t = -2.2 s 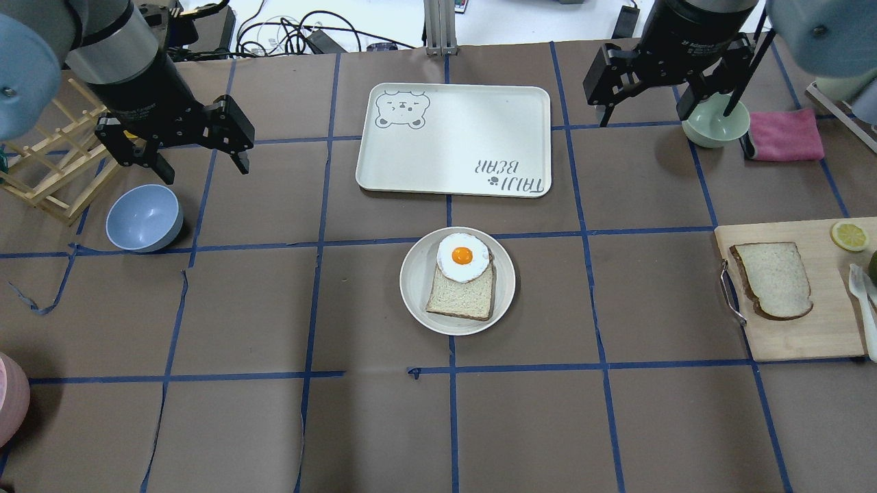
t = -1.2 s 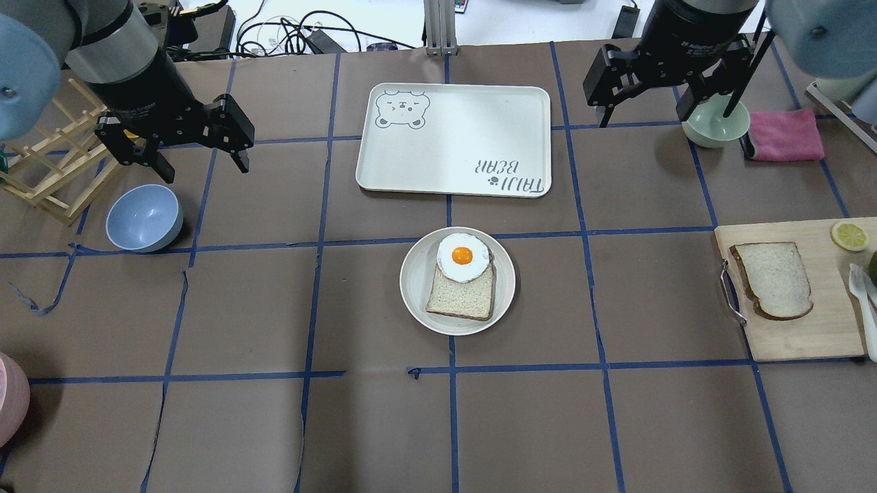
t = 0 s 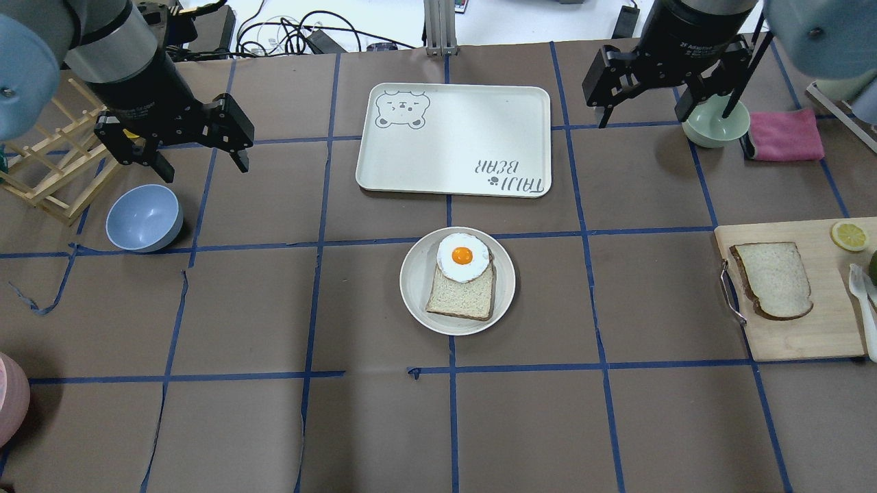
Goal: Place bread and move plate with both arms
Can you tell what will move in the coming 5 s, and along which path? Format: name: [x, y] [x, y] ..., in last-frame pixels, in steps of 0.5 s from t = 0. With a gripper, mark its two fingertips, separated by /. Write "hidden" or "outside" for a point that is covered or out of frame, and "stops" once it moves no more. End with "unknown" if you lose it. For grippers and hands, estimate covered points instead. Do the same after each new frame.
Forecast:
robot's right gripper: [602, 121]/[676, 116] [603, 121]/[677, 116] [605, 122]/[678, 117] [658, 159]/[728, 156] [710, 222]/[770, 220] [729, 276]/[778, 272] [743, 289]/[775, 287] [742, 290]/[773, 287] [743, 291]/[768, 289] [753, 292]/[755, 292] [754, 284]/[755, 284]

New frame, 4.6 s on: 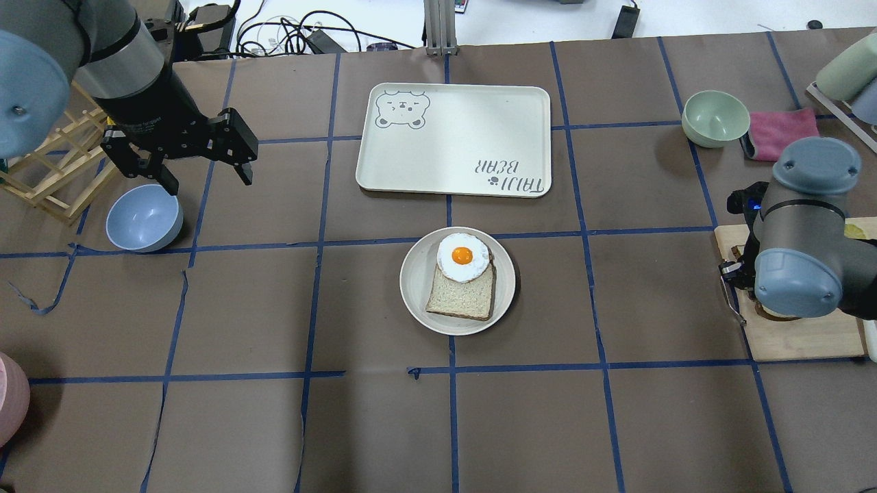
bread slice with dark crust: [771, 279] [779, 257] [775, 227] [717, 199] [641, 201] hidden hidden hidden hidden hidden [456, 273]
robot's right gripper: [753, 292]/[754, 291] [756, 275]/[758, 275] [759, 229]/[761, 229] [679, 190]/[681, 190] [520, 230]/[521, 230] [452, 269]/[454, 269] [437, 276]/[439, 276] [445, 270]/[446, 270] [443, 272]/[446, 273] [434, 272]/[455, 275] [444, 230]/[498, 234]

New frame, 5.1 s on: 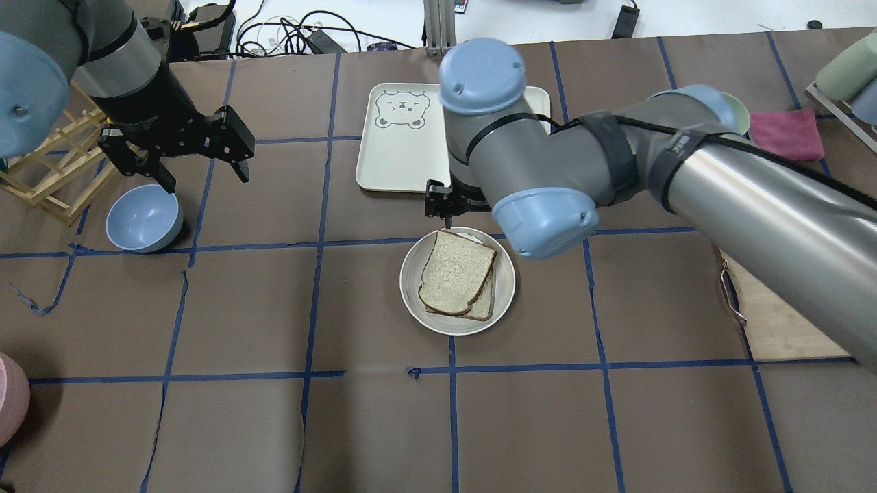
bread slice with dark crust: [456, 273] [456, 273] [456, 273] [456, 273] [456, 273] [456, 273] [456, 272] [457, 268] [457, 264] [434, 225] [427, 165]
round white plate: [458, 281] [458, 281] [458, 281] [458, 281] [458, 281] [458, 281] [458, 280] [458, 276] [458, 271] [434, 234] [426, 172]
square bread slice: [462, 288] [462, 288] [462, 288] [462, 288] [462, 288] [462, 288] [462, 287] [462, 282] [463, 277] [441, 238] [433, 175]
robot's left gripper: [176, 188]/[244, 178] [175, 207]/[242, 199] [216, 221]/[276, 213] [293, 223]/[346, 219] [342, 241]/[388, 241] [376, 257]/[398, 258] [391, 262]/[412, 263] [406, 269]/[411, 269] [399, 257]/[401, 257] [376, 226]/[378, 226] [367, 169]/[369, 169]
robot's right gripper: [452, 223]/[509, 226] [521, 176]/[584, 175] [563, 142]/[635, 137] [566, 133]/[638, 129] [567, 119]/[639, 115] stops

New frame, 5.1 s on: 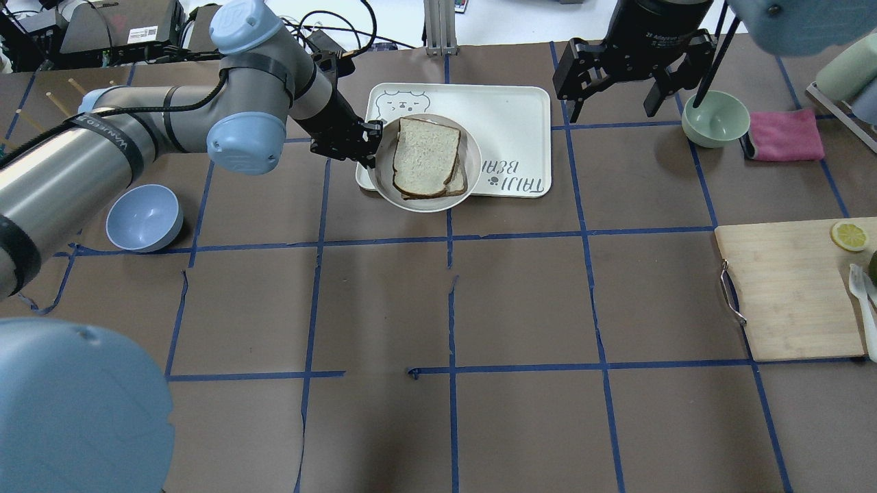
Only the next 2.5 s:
bread slice with dark crust: [426, 156] [436, 130] [447, 122] [455, 126] stops
round white plate: [425, 163] [434, 135] [444, 124] [451, 129] stops
square bread slice: [432, 166] [441, 138] [451, 127] [458, 130] stops
robot's left gripper: [369, 163]/[370, 163] [384, 132]/[386, 132] [396, 131]/[398, 130] [378, 128]/[407, 117] [319, 122]/[362, 105] [233, 130]/[289, 117]

